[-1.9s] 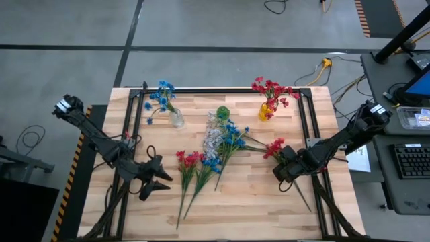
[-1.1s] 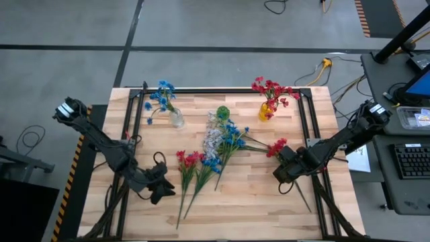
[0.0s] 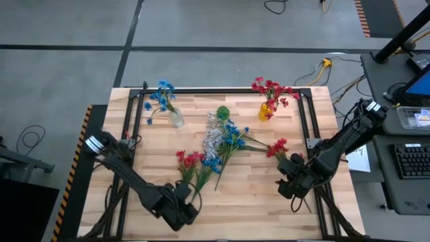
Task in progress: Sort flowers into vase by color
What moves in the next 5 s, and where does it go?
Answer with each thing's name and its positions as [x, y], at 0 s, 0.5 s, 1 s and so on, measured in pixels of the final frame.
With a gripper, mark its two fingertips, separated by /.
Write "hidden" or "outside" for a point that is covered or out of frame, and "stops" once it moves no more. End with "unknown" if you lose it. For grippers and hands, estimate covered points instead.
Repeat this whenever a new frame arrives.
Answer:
blue flower bunch: [204, 178] [204, 178] [204, 178] [204, 178] [204, 179] [206, 181] [203, 182] [199, 187] [199, 186] [198, 185] [200, 181]
robot's left gripper: [186, 199]/[193, 205] [194, 198]/[200, 205] [195, 199]/[200, 204] [192, 189]/[197, 195] [194, 192]/[195, 193] [195, 194]/[195, 194] [195, 176]/[195, 176] [189, 184]/[190, 186] [176, 189]/[180, 198] [173, 190]/[174, 193] [178, 191]/[178, 192]

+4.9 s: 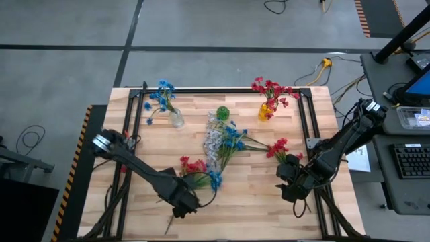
blue flower bunch: [198, 184] [206, 168] [210, 177] [204, 172] [200, 168] [200, 169] [200, 169] [201, 172] [205, 174] [224, 170] [225, 171]
red flower bunch: [186, 184] [189, 182] [197, 181] stops
robot's left gripper: [176, 192]/[176, 192] [190, 180]/[190, 180] [206, 178]/[206, 178] [211, 177]/[211, 177] [208, 172]/[208, 172] [208, 172]/[208, 172] [207, 168]/[207, 168] [210, 166]/[211, 172] [209, 163]/[211, 173] [214, 164]/[216, 174] [229, 163]/[230, 173]
robot's right gripper: [276, 186]/[278, 175] [276, 185]/[277, 174] [268, 182]/[269, 171] [255, 187]/[254, 174] [236, 184]/[234, 170] [206, 181]/[206, 165] [199, 177]/[200, 163] [202, 170]/[202, 169] [213, 168]/[213, 167] [223, 169]/[223, 168] [222, 171]/[222, 170]

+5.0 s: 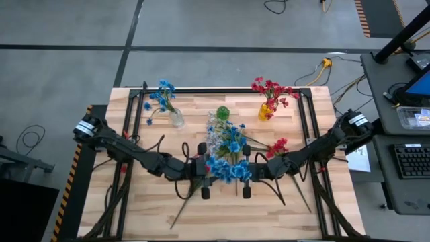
blue flower bunch: [225, 171] [226, 169] [219, 158] [193, 131] [167, 102] stops
robot's left gripper: [229, 163]/[230, 173] [230, 167]/[230, 168] [222, 156]/[222, 156] [194, 129]/[194, 129] [173, 101]/[173, 101] [170, 97]/[170, 97] [171, 97]/[171, 97] [170, 98]/[170, 98] [170, 100]/[170, 100] stops
robot's right gripper: [222, 171]/[222, 170] [223, 173]/[223, 167] [228, 174]/[228, 160] [231, 172]/[232, 158] stops

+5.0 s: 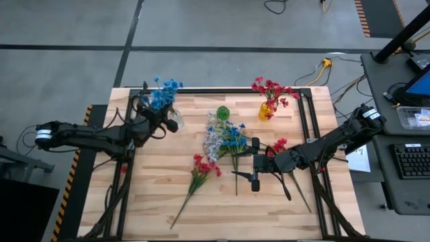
robot's left gripper: [170, 103]/[170, 103] [170, 105]/[170, 105] [169, 105]/[173, 107] [168, 106]/[177, 112] [169, 109]/[178, 115] [168, 113]/[175, 120] [164, 122]/[171, 128] [168, 144]/[175, 151] [173, 164]/[179, 172] [176, 170]/[183, 178] [176, 171]/[182, 179]
robot's right gripper: [231, 171]/[231, 156] [231, 171]/[231, 156] [231, 171]/[231, 157] [231, 171]/[232, 157] [231, 171]/[232, 157] [231, 171]/[232, 157] [232, 171]/[232, 157] [243, 169]/[245, 158] [274, 169]/[280, 160] [284, 169]/[293, 159] [281, 169]/[288, 162]

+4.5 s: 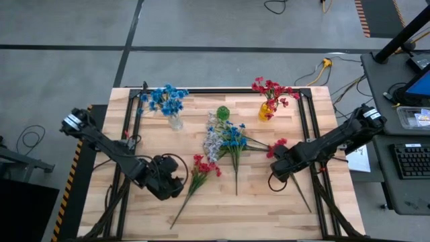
red flower bunch: [287, 167] [288, 166] [288, 165] [289, 164] [267, 134] [296, 100] [306, 82] [296, 77] [291, 79] [287, 81] [285, 86]
robot's right gripper: [284, 169]/[293, 159] [281, 169]/[288, 162] [282, 168]/[285, 165] [290, 164]/[290, 163] [263, 136]/[263, 136] [289, 101]/[289, 101] [293, 85]/[294, 85] [288, 77]/[289, 77] [285, 78]/[285, 78] [281, 81]/[284, 80] [280, 87]/[289, 85]

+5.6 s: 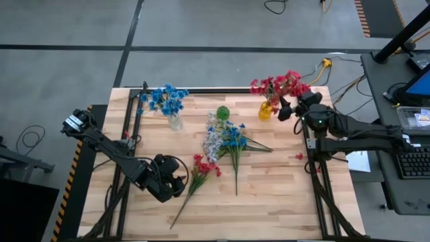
robot's left gripper: [179, 167]/[185, 176] [179, 168]/[186, 176] [179, 168]/[186, 176] [179, 168]/[186, 176] [182, 170]/[188, 178] [188, 171]/[193, 180] [200, 170]/[205, 180] [221, 177]/[228, 186] [229, 165]/[238, 172] [231, 161]/[239, 167] [232, 163]/[237, 166]
robot's right gripper: [279, 96]/[292, 90] [281, 103]/[294, 98] [282, 108]/[294, 103] [281, 118]/[292, 113] [278, 141]/[287, 135] [266, 152]/[273, 145] [264, 163]/[271, 154] [269, 177]/[275, 168] [272, 177]/[278, 168] stops

